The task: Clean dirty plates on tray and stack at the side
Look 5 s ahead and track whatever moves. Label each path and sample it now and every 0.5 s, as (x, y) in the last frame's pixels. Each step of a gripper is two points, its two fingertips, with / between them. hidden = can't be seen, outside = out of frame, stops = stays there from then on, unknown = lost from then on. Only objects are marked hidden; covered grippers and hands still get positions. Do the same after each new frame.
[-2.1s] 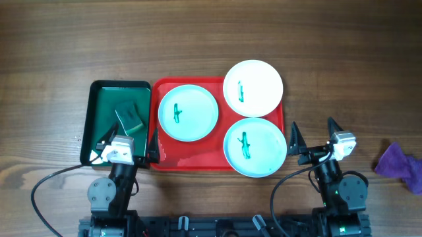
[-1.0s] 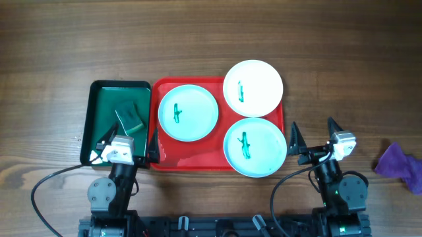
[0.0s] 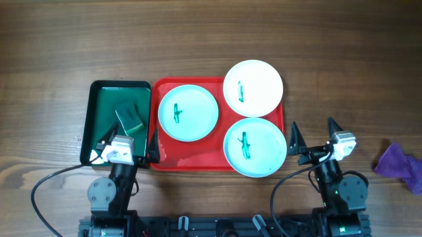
robot's left gripper: (119, 122)/(155, 128) (119, 122)/(155, 128) (119, 122)/(155, 128) (119, 122)/(155, 128) (119, 122)/(155, 128) (119, 122)/(155, 128) (119, 123)/(154, 127) (115, 125)/(150, 127) (111, 110)/(147, 108) (112, 113)/(147, 109) (101, 116)/(136, 102)
robot's right gripper: (294, 122)/(328, 118) (294, 122)/(328, 118) (294, 122)/(328, 118) (294, 122)/(328, 118) (294, 122)/(328, 118) (294, 122)/(328, 118) (294, 122)/(328, 118) (295, 121)/(329, 116) (287, 113)/(321, 104) (266, 107)/(292, 102) (251, 103)/(280, 97)

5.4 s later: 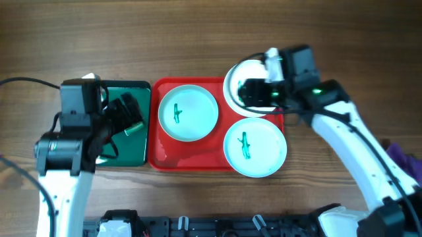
green sponge: (129, 117) (129, 118) (129, 119) (129, 119) (129, 118) (164, 100) (181, 115) (190, 112) (198, 109) (182, 104) (165, 99)
robot's left gripper: (102, 119)/(135, 103) (91, 124)/(122, 103) (100, 123)/(125, 106) (122, 120)/(133, 115) (128, 117)/(128, 117) (164, 93)/(164, 93) (182, 109)/(182, 109) (175, 103)/(175, 103) (201, 107)/(201, 107) (180, 125)/(180, 125) (172, 101)/(172, 101)
robot's right gripper: (238, 92)/(260, 92) (212, 110)/(225, 110) (216, 110)/(216, 110) stops

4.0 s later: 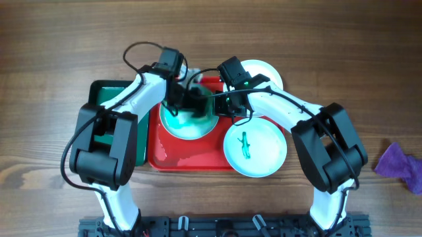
green sponge: (198, 109) (182, 104) (165, 99) (144, 107) (125, 115) (126, 112) (126, 112) (127, 111) (127, 110) (135, 108) (141, 106)
mint green plate: (189, 111) (189, 112) (189, 112) (196, 111) (202, 108) (201, 96) (205, 77) (217, 87) (212, 98) (274, 102) (320, 103)
robot's left gripper: (201, 107)/(201, 107) (180, 125)/(180, 125) (172, 101)/(172, 101) (117, 105)/(118, 105) (120, 108)/(120, 108) (121, 105)/(121, 105) (121, 105)/(121, 105) (121, 103)/(121, 103) (121, 103)/(121, 103) (132, 101)/(132, 101) (136, 98)/(136, 98)
robot's right gripper: (218, 111)/(218, 111) (216, 112)/(217, 112) (217, 112)/(217, 112) (223, 114)/(223, 114) (235, 102)/(235, 102) (228, 94)/(228, 94) (226, 70)/(226, 70) (231, 84)/(231, 84) (233, 89)/(233, 89) (347, 81)/(347, 81) (337, 116)/(350, 127)

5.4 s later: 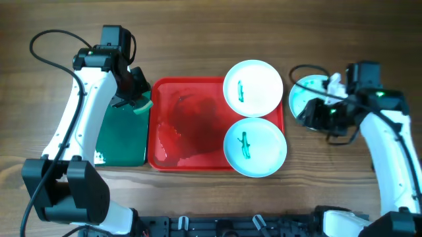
green sponge: (141, 104) (141, 104) (141, 104) (141, 103) (155, 109) (164, 122) (170, 122) (180, 129) (173, 134) (174, 136) (161, 111)
light blue plate: (255, 147) (253, 144) (249, 139) (194, 125) (183, 122) (180, 124) (180, 122) (179, 125) (179, 130) (179, 132) (183, 125)
robot's left gripper: (136, 96)/(136, 96) (137, 96)/(137, 96) (136, 96)/(137, 96) (137, 95)/(137, 95) (153, 100)/(153, 100) (163, 115)/(163, 115) (189, 128)/(189, 128) (168, 135)/(168, 135) (172, 116)/(172, 116) (189, 139)/(189, 139) (153, 97)/(153, 97)
robot's right gripper: (298, 119)/(312, 124) (283, 141)/(290, 143) (283, 149)/(284, 150) (224, 125)/(224, 125) (211, 121)/(211, 121) (208, 120)/(208, 120) stops

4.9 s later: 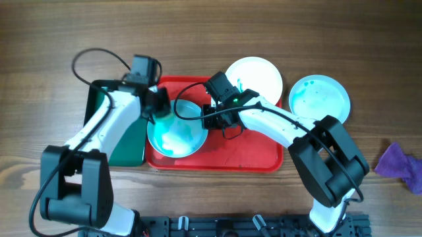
green sponge: (162, 113) (157, 103) (152, 95) stops
light blue plate: (177, 128) (206, 110) (229, 95) (240, 91) (290, 93) (328, 98) (322, 102) stops
white plate: (253, 86) (253, 86) (253, 86) (253, 86) (253, 86) (253, 86) (253, 86) (252, 88) (251, 99) (248, 111) (247, 113)
robot's left gripper: (160, 105)/(160, 105) (148, 86)/(148, 86) stops
robot's right gripper: (206, 122)/(206, 122) (218, 119)/(218, 118) (247, 95)/(247, 95) (233, 98)/(233, 98) (280, 85)/(280, 85) (365, 108)/(366, 109) (297, 79)/(309, 84) (268, 102)/(275, 104) (257, 118)/(261, 119) (230, 133)/(234, 132) (266, 95)/(275, 93)

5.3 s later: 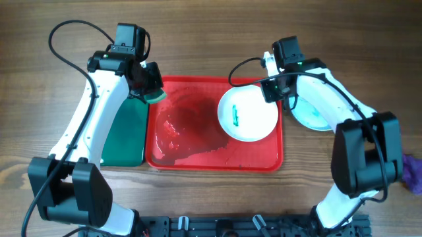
green sponge: (154, 95) (154, 95) (157, 100) (164, 107) (173, 112) (194, 120) (191, 118) (184, 120) (183, 104) (175, 99) (167, 94)
white plate: (247, 113) (219, 115) (197, 117) (194, 115) (193, 112) (193, 113) (192, 113) (192, 114) (199, 106) (216, 102) (233, 97)
robot's left gripper: (151, 85)/(151, 85) (151, 85)/(151, 85) (154, 93)/(155, 93) (158, 100)/(158, 100) (173, 104)/(173, 104) (197, 117)/(197, 117) (180, 99)/(180, 99) (199, 122)/(199, 122) (169, 100)/(169, 100) (160, 84)/(160, 84) (160, 84)/(160, 84)
robot's right gripper: (266, 94)/(275, 91) (258, 114)/(258, 114) (221, 113)/(228, 115) (219, 120)/(219, 120) (221, 117)/(221, 117) (221, 117)/(221, 117) (220, 115)/(220, 115) (220, 117)/(220, 117) (220, 117)/(220, 117) (258, 104)/(258, 104) (253, 95)/(254, 95)

